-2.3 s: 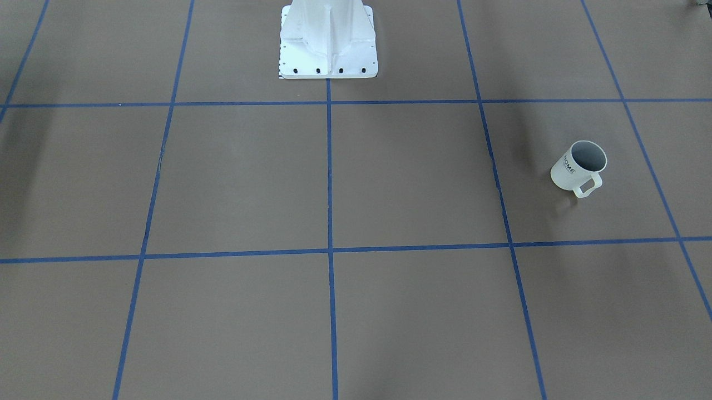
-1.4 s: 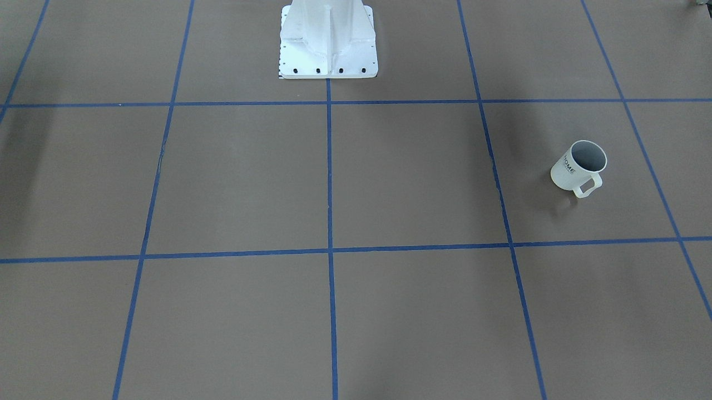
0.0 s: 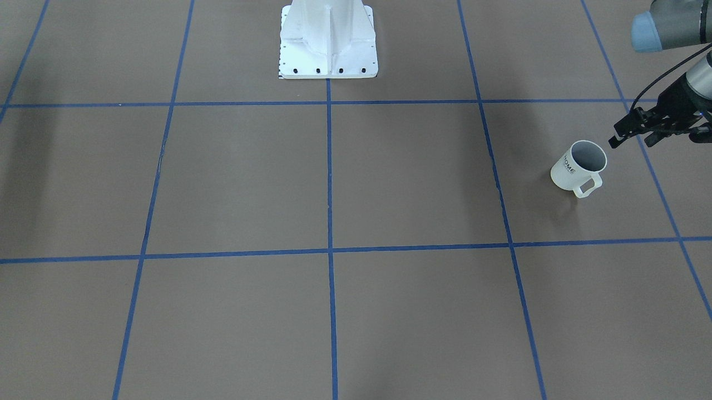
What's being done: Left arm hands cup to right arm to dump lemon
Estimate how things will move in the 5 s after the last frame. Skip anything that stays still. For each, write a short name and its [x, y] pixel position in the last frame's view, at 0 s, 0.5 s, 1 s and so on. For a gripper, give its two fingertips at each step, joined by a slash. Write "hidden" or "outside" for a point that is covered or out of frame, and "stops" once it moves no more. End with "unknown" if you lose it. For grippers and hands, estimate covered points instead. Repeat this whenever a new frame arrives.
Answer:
white mug: [578, 168] [578, 168] [578, 168] [578, 168] [573, 177] [568, 189] [531, 204] [471, 224] [411, 243] [355, 238] [328, 220]
yellow-green lemon: hidden hidden hidden hidden hidden hidden hidden hidden [408, 244] [353, 240] [325, 221]
robot's left gripper: [645, 145]/[611, 145] [625, 148]/[591, 149] [616, 156]/[583, 157] [606, 161]/[589, 162] [586, 161]/[585, 161] [589, 177]/[588, 177] [569, 200]/[568, 200] [507, 214]/[506, 215] [422, 226]/[421, 228] [367, 223]/[366, 224] [339, 201]/[338, 202]
robot's right gripper: outside outside outside outside outside outside [49, 231]/outside [168, 219]/[113, 247] [284, 176]/[240, 203] [307, 168]/[264, 192] [305, 173]/[262, 195]

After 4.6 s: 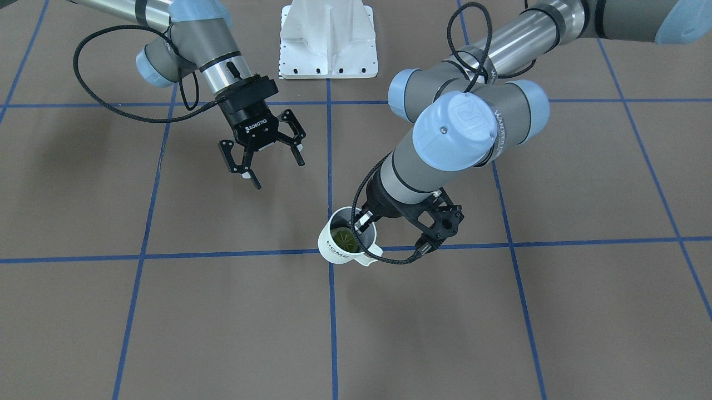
white mug: [347, 238] [325, 217] [303, 196] [296, 184] [289, 173] [286, 170] [285, 170] [249, 187] [136, 203] hidden hidden
yellow-green lemon: [345, 239] [322, 218] [298, 198] [292, 187] [286, 176] [284, 174] [284, 174] [249, 190] [143, 206] hidden hidden
robot's left gripper: [362, 221]/[361, 222] [336, 198]/[335, 199] [319, 182]/[317, 183] [307, 168]/[306, 169] [303, 157]/[302, 158] [301, 156]/[299, 157] [315, 148]/[281, 162] [358, 174]/[318, 196] [422, 198]/[387, 220] [471, 197]/[437, 214] [478, 191]/[443, 206]
robot's right gripper: [306, 169]/[264, 192] [306, 173]/[263, 195] [311, 171]/[269, 193] [312, 172]/[270, 194] [312, 173]/[270, 195] [312, 176]/[275, 195] [311, 176]/[274, 194] [278, 194]/[237, 211] [175, 223]/[124, 234] [46, 194]/outside outside

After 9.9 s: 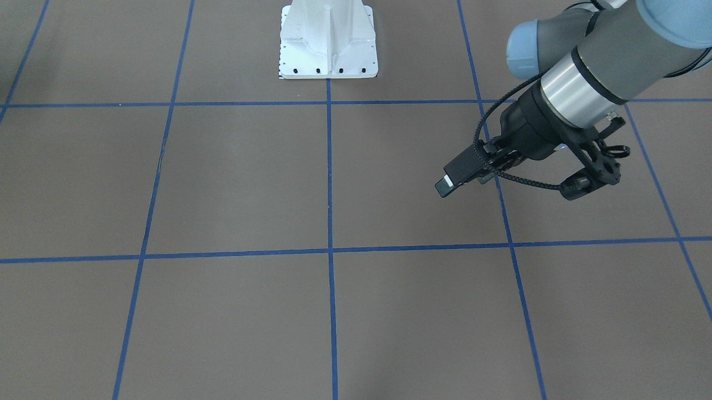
white mug: hidden hidden hidden hidden hidden hidden hidden [4, 280] [66, 268] [175, 247] [243, 221]
robot's left gripper: [477, 181]/[441, 192] [476, 181]/[439, 192] [474, 180]/[438, 191] [473, 180]/[437, 191] [472, 181]/[436, 192] [475, 185]/[439, 197] [479, 189]/[443, 201] [483, 191]/[446, 202] [482, 191]/[445, 201] [459, 183]/[421, 191] [453, 177]/[414, 184]
robot's right gripper: outside outside outside outside outside outside outside outside [111, 293]/[42, 303] [198, 272]/[136, 278] [256, 244]/[201, 247]

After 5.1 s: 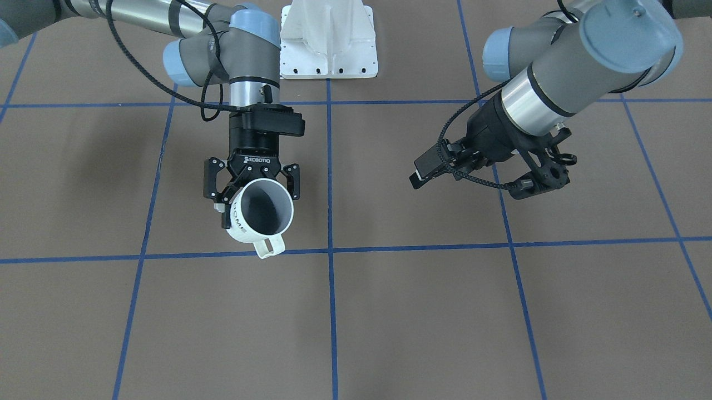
white mug: [260, 213] [276, 207] [288, 203] stops
robot's left gripper: [452, 177]/[414, 183] [440, 175]/[401, 180] [395, 171]/[350, 173] [365, 181]/[317, 183] [355, 199]/[311, 201] [344, 194]/[305, 196] [330, 192]/[301, 193] [323, 193]/[304, 193] [318, 194]/[311, 194] stops
robot's right gripper: [273, 237]/[220, 239] [300, 229]/[250, 230] [305, 225]/[256, 226] [309, 222]/[260, 223] stops

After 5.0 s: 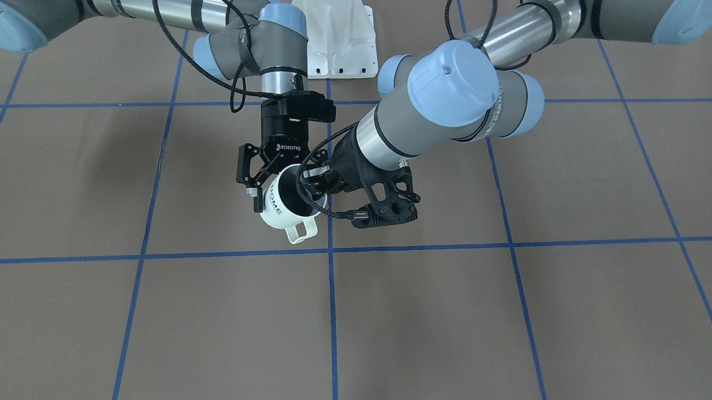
white mug: [291, 200] [315, 223] [395, 274] [502, 312] [577, 302] [622, 263] [631, 232] [611, 207] [591, 182] [581, 174] [578, 174]
robot's left gripper: [317, 195]/[315, 195] [338, 213]/[336, 213] [409, 262]/[407, 263] [531, 305]/[529, 306] [614, 306]/[611, 306] [659, 262]/[657, 262] [666, 217]/[664, 217] [626, 186]/[624, 187] [607, 170]/[605, 170] [599, 167]/[597, 168] [609, 165]/[584, 165]
robot's right gripper: [313, 218]/[258, 220] [312, 218]/[257, 220] [310, 219]/[253, 222] [263, 261]/[195, 274] [205, 276]/[138, 293] [138, 265]/[79, 277] [57, 239]/outside [20, 189]/outside outside outside outside

